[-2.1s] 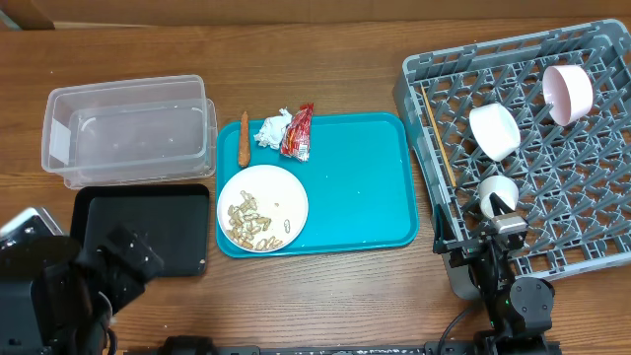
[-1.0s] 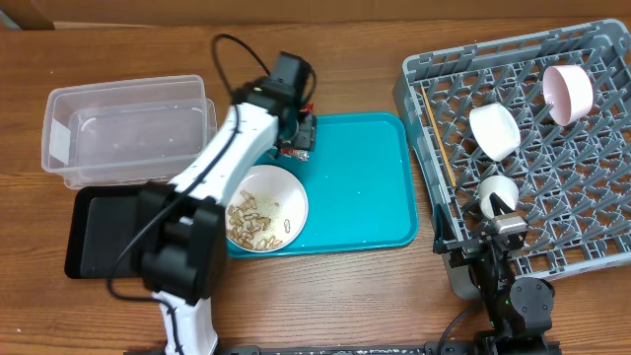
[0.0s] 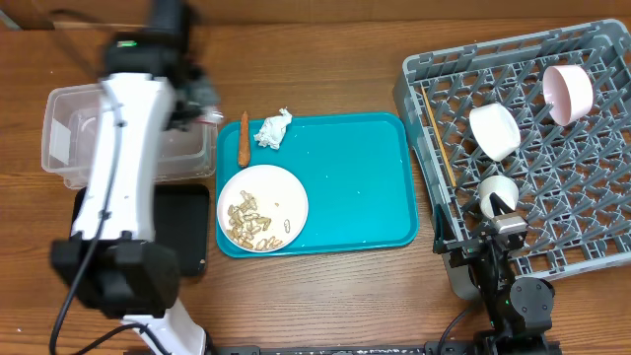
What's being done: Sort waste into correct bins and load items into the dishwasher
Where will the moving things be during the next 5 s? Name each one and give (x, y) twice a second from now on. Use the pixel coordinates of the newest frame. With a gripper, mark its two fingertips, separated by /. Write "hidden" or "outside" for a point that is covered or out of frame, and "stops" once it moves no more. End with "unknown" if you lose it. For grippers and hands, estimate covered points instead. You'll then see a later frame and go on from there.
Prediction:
red foil wrapper: (200, 112) (164, 128) (162, 127) (162, 129) (163, 131) (144, 136) stops
crumpled white napkin: (273, 129) (273, 129) (273, 129) (235, 131) (171, 135) (125, 151) (125, 151) (125, 151) (125, 151) hidden (125, 151)
orange carrot: (244, 139) (244, 139) hidden hidden (244, 139) (244, 139) (247, 140) (244, 114) (183, 171) (155, 231) hidden
robot's left gripper: (190, 114)/(190, 114) (179, 95)/(200, 83) (266, 132)/(297, 136) (270, 142)/(270, 142) (158, 109)/(183, 98) (223, 116)/(258, 112) (241, 153)/(256, 152) (240, 124)/(245, 123) (175, 182)/(180, 179) (151, 240)/(170, 221) (236, 178)/(266, 172)

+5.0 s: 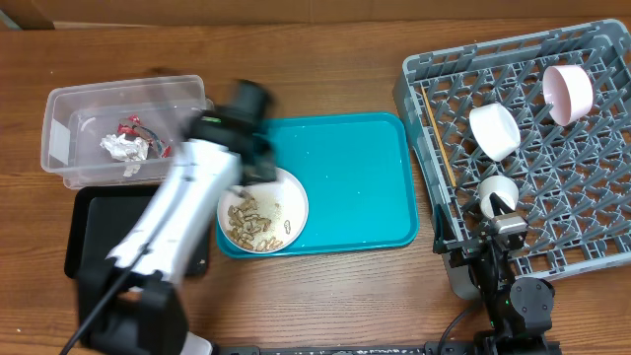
pale pink plate: (262, 208) (262, 208) (258, 194) (252, 171) (172, 193) (161, 199) (145, 205) (174, 156) (377, 47) (409, 82) (441, 117)
peanut shells and rice: (253, 221) (251, 221) (246, 206) (239, 182) (167, 215) (153, 237) stops
robot's left gripper: (236, 178)/(266, 172) (300, 205)/(319, 211) (307, 207)/(307, 207) (301, 177)/(301, 178) (206, 167)/(206, 167) (178, 183)/(178, 183) (147, 201)/(147, 201) (185, 163)/(185, 163) (389, 73)/(389, 73) (458, 101)/(459, 101) (427, 110)/(456, 101)

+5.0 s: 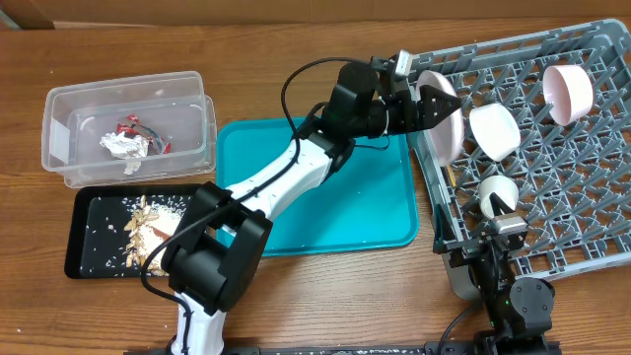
robot's left gripper: (427, 110)/(456, 101) (286, 114)/(330, 102) (178, 193)/(244, 198) (101, 229)/(181, 233) (162, 188)/(226, 208) (194, 207)/(247, 227) (201, 207)/(251, 227) stops

